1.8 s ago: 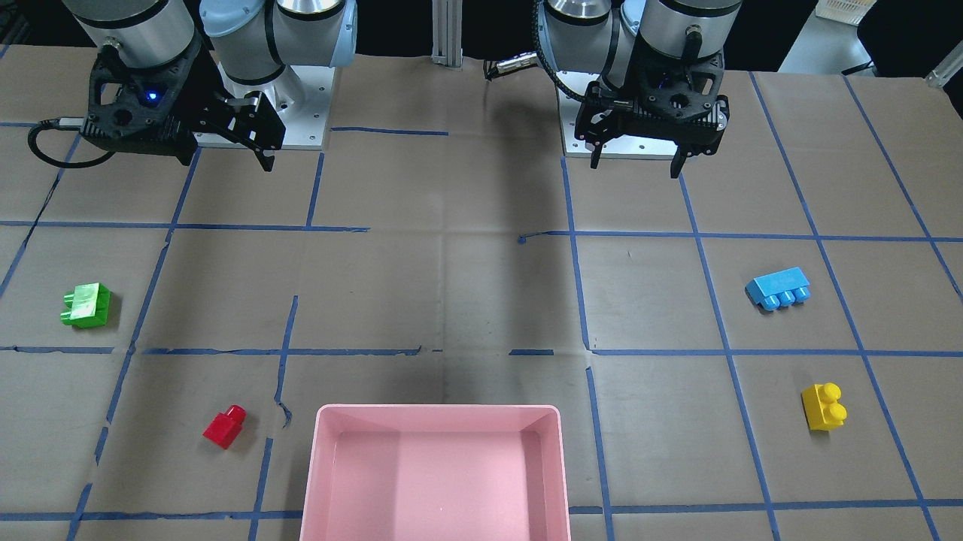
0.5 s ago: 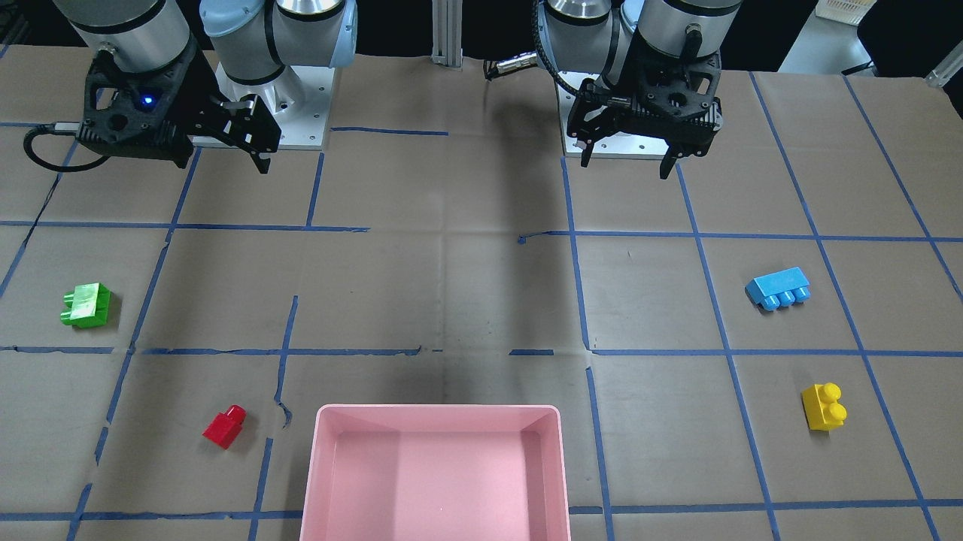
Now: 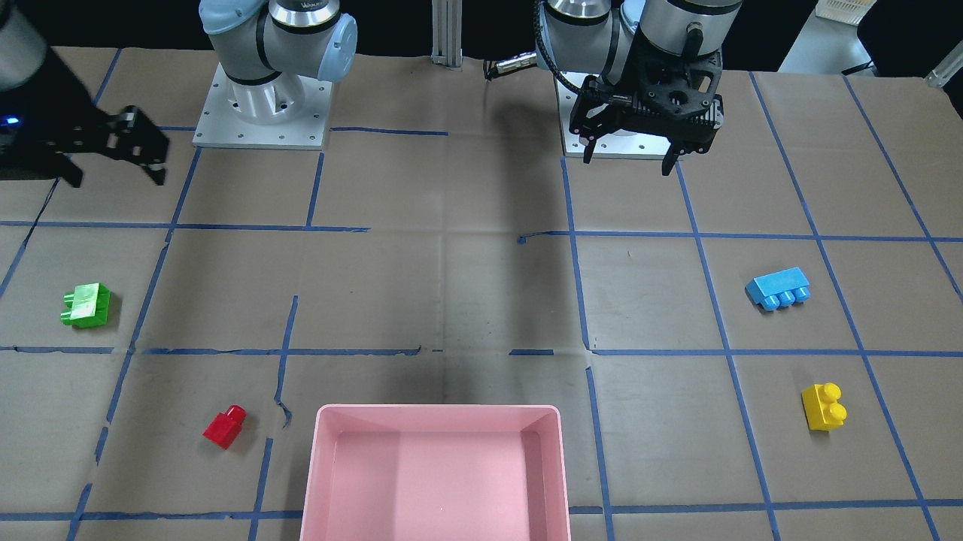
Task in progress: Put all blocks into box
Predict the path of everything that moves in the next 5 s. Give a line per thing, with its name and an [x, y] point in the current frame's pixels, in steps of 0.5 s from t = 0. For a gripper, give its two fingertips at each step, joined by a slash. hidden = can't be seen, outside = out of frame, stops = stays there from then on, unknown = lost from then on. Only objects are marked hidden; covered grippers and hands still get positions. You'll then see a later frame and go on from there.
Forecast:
robot's left gripper: [659, 172]/[588, 161] [686, 171]/[616, 159] [771, 206]/[709, 174] [801, 230]/[754, 188] [813, 252]/[773, 210] [814, 279]/[781, 237] [810, 301]/[781, 260] [801, 316]/[771, 275] [792, 316]/[763, 275] [783, 314]/[757, 274] [775, 308]/[758, 282]
robot's right gripper: [168, 181]/[91, 182] [46, 201]/outside [29, 219]/outside [61, 244]/outside [79, 270]/[19, 283] [92, 285]/[35, 297] [100, 290]/[45, 301] [108, 292]/[54, 301] [106, 298]/[54, 306] [101, 305]/[59, 312] [97, 307]/[60, 313]

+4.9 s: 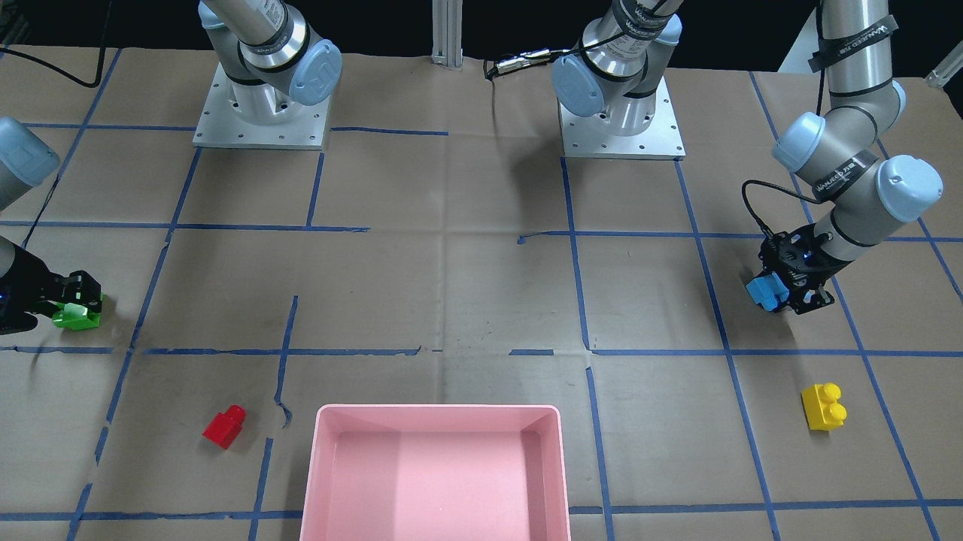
green block: [77, 311] [41, 320] [5, 330] hidden hidden [81, 298] [103, 307] [156, 330] [209, 353] [268, 392] [332, 442]
long blue block: [775, 289] [758, 299] [742, 309] [713, 321] [618, 370] [511, 425] [481, 447] [472, 469] [463, 490] [459, 499] [459, 499]
robot's left gripper: [776, 309]/[757, 280] [783, 310]/[763, 283] [756, 328]/[729, 302] [703, 356]/[669, 328] [601, 398]/[565, 368] [509, 438]/[476, 404] [476, 505]/[443, 467] [491, 504]/[441, 447] [638, 435]/[587, 381] [800, 376]/[740, 339] [876, 376]/[816, 358]
robot's right gripper: [97, 307]/[60, 313] [84, 314]/[45, 320] [28, 326]/outside [2, 309]/outside [82, 293]/[27, 294] [113, 291]/[59, 291] [116, 295]/[62, 295] [118, 305]/[65, 304] [194, 342]/[145, 339] [342, 397]/[295, 392] [390, 452]/[347, 449]

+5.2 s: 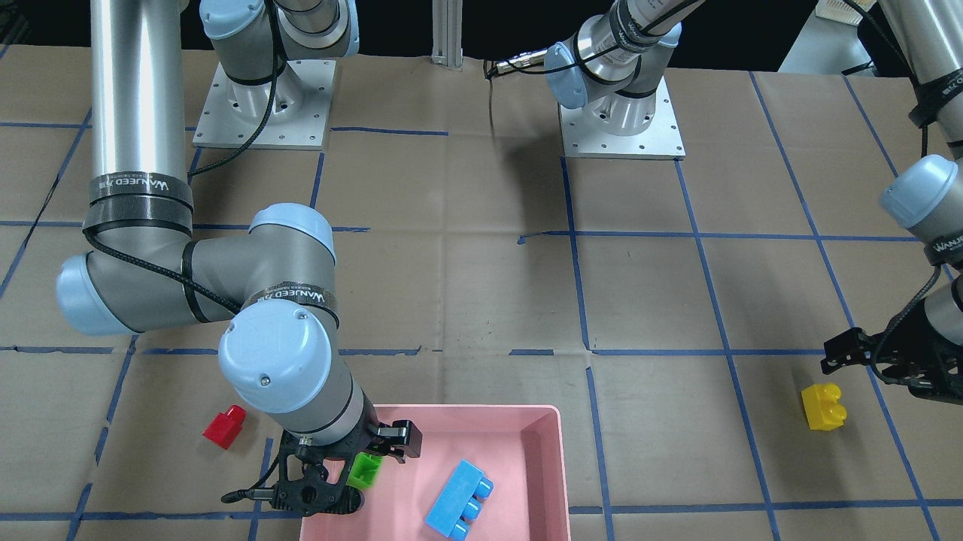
green block: [364, 467] [352, 457] stops
yellow block: [823, 406] [823, 406] [823, 406] [825, 407] [827, 413] [753, 440] [659, 471] hidden hidden hidden hidden
small red block: [224, 425] [224, 425] [224, 425] [224, 425] [224, 425] [224, 425] [224, 425] [224, 425] [223, 424] [230, 424] [260, 425]
robot's left gripper: [880, 379]/[823, 368] [862, 384]/[810, 379] [851, 393]/[801, 388] [843, 400]/[807, 397] [835, 406]/[816, 405] [807, 427]/[787, 428] [657, 461]/[634, 465] [501, 483]/[474, 488] [465, 487]/[427, 492] [501, 495]/[458, 497] [561, 434]/[489, 411]
robot's right gripper: [395, 454]/[343, 450] [393, 440]/[323, 436] [316, 395]/[241, 395] [227, 375]/[161, 370] [231, 393]/[177, 374] [241, 422]/[196, 391] [245, 434]/[204, 402] [246, 433]/[212, 407] [240, 429]/[220, 413] [234, 428]/[218, 416] [213, 419]/[196, 406]

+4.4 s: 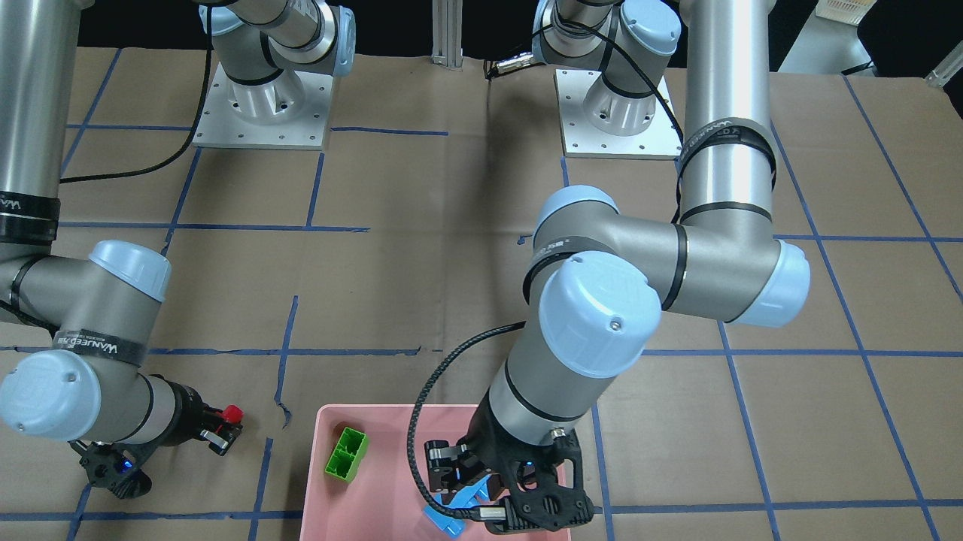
small red block: [223, 424] [253, 425] [283, 426] [313, 427] [349, 449] [386, 476] [397, 483] stops
robot's left gripper: [488, 493]/[446, 496] [548, 457]/[478, 442] [594, 363]/[527, 327] [616, 282]/[545, 254] [624, 242]/[550, 222] [643, 219]/[570, 203] [643, 206]/[571, 193] stops
robot's right gripper: [236, 428]/[220, 416] [220, 424]/[203, 411] [237, 409]/[215, 397] [331, 418]/[305, 412] [393, 482]/[367, 479] [407, 480]/[352, 476] [410, 468]/[343, 463] [408, 451]/[341, 452] [404, 439]/[335, 444] [336, 389]/[258, 393] [263, 261]/[183, 261]

